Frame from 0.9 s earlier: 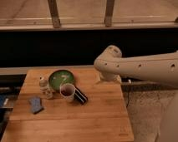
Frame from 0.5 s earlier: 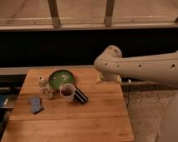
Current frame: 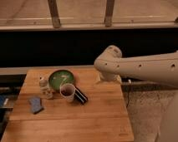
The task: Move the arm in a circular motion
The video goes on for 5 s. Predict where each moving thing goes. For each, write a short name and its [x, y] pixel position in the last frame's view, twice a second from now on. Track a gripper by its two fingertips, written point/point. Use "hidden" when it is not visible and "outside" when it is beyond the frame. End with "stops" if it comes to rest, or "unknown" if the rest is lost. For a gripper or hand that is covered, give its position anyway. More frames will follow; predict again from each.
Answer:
robot's right gripper: [98, 84]/[118, 82] [98, 84]/[118, 82] [98, 84]/[119, 82] [97, 86]/[116, 82] [88, 92]/[105, 83] [84, 80]/[100, 71] [70, 70]/[86, 61] [58, 79]/[75, 68] [59, 97]/[76, 83] [77, 103]/[94, 90] [88, 87]/[105, 78]

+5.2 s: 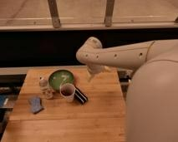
robot's right gripper: [90, 81]/[107, 72] [85, 71]/[101, 62] [75, 75]/[90, 65] [67, 92]/[82, 79] [68, 106]/[84, 92] [78, 103]/[96, 92] [89, 85]/[106, 77] [84, 73]/[100, 65] [76, 78]/[91, 67] [70, 95]/[86, 82] [72, 109]/[89, 95]

